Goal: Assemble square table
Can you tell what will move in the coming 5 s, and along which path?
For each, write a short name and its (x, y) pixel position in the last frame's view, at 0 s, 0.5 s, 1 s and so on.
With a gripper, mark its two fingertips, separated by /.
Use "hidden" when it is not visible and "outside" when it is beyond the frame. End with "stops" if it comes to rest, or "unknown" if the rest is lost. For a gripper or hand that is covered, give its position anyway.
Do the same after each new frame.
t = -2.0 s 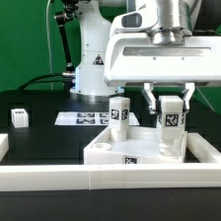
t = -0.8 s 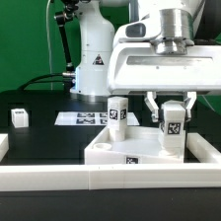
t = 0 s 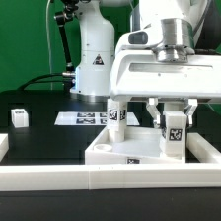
white table leg: (174, 136) (171, 135) (171, 135) (171, 135) (171, 135) (170, 135) (168, 135) (166, 135) (164, 135) (166, 135) (169, 135)
gripper: (165, 127)/(182, 127) (155, 126)/(191, 127) (151, 124)/(191, 125) (150, 118)/(190, 118) (152, 122)/(191, 119) (144, 125)/(183, 122) (145, 126)/(185, 123) (156, 125)/(174, 124) (156, 125)/(174, 125) (161, 125)/(174, 127) (166, 124)/(175, 127)

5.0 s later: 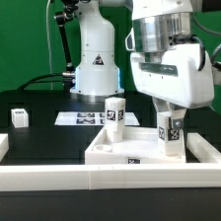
white table leg: (169, 135) (171, 135) (172, 135) (172, 135) (172, 135) (172, 135) (171, 135) (169, 135) (169, 135) (172, 135) (182, 134)
white square tabletop: (138, 148) (138, 148) (138, 148) (138, 148) (138, 148) (138, 148) (138, 148) (138, 148) (138, 148) (140, 148) (146, 148)
gripper: (166, 124)/(175, 127) (165, 122)/(178, 129) (160, 122)/(186, 129) (153, 122)/(191, 126) (152, 125)/(193, 125) (150, 127)/(190, 124) (161, 126)/(179, 125) (162, 125)/(180, 126) (163, 125)/(178, 127) (168, 124)/(179, 128) (180, 123)/(186, 128)

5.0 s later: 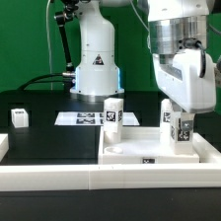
white table leg: (182, 134) (184, 134) (185, 134) (185, 134) (184, 134) (184, 134) (183, 134) (182, 134) (182, 134) (184, 134) (190, 134)
white square tabletop: (146, 148) (147, 148) (148, 148) (148, 148) (148, 148) (148, 148) (148, 148) (147, 148) (148, 148) (149, 148) (154, 148)
gripper: (180, 123)/(186, 128) (186, 123)/(186, 128) (182, 120)/(190, 131) (175, 121)/(198, 130) (168, 122)/(203, 129) (166, 124)/(206, 127) (168, 125)/(199, 126) (175, 125)/(192, 126) (176, 125)/(192, 127) (181, 125)/(191, 128) (188, 124)/(194, 129)

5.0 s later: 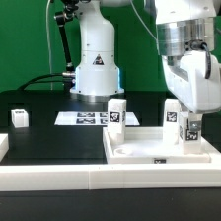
white table leg: (190, 134) (192, 134) (192, 133) (192, 133) (192, 133) (192, 133) (192, 133) (189, 133) (191, 133) (193, 132) (196, 131)
white square tabletop: (154, 148) (155, 148) (155, 148) (155, 148) (155, 148) (155, 148) (155, 148) (152, 148) (154, 147) (154, 145) (155, 141)
white table leg: (117, 118) (118, 118) (118, 118) (118, 118) (118, 118) (118, 118) (118, 118) (117, 117) (119, 117) (119, 114) (121, 106)
white table leg: (172, 118) (173, 118) (173, 118) (173, 118) (173, 118) (173, 118) (173, 118) (172, 118) (174, 117) (174, 115) (175, 111)
gripper: (188, 124)/(194, 129) (195, 124)/(194, 129) (197, 123)/(194, 130) (191, 119)/(200, 131) (180, 118)/(206, 129) (173, 120)/(210, 127) (170, 121)/(210, 124) (181, 122)/(199, 124) (184, 121)/(199, 125) (187, 120)/(199, 125) (192, 118)/(197, 124)

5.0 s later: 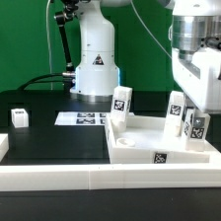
white table leg: (196, 131) (195, 130) (191, 132) stops
white square tabletop: (155, 141) (154, 136) (152, 145) (152, 147) stops
white table leg: (121, 106) (124, 99) (117, 113) (115, 117) stops
white table leg: (175, 111) (178, 108) (171, 115) (170, 117) stops
gripper: (192, 118)/(197, 124) (195, 116)/(197, 122) (194, 115)/(197, 124) (192, 111)/(201, 125) (188, 107)/(206, 121) (190, 97)/(214, 107) (182, 97)/(213, 107) (171, 90)/(206, 94) (166, 91)/(204, 94) (147, 95)/(184, 94) (136, 93)/(167, 89)

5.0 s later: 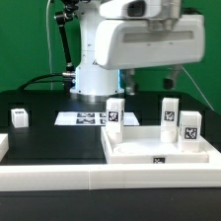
gripper: (136, 93)/(167, 89) (79, 92)/(110, 88) (74, 93)/(105, 89) (53, 98)/(83, 93) (33, 103)/(61, 99) (24, 107)/(52, 103) (11, 107)/(39, 104) (8, 112)/(37, 107) (10, 115)/(39, 109) (5, 117)/(35, 113) (5, 118)/(34, 115)

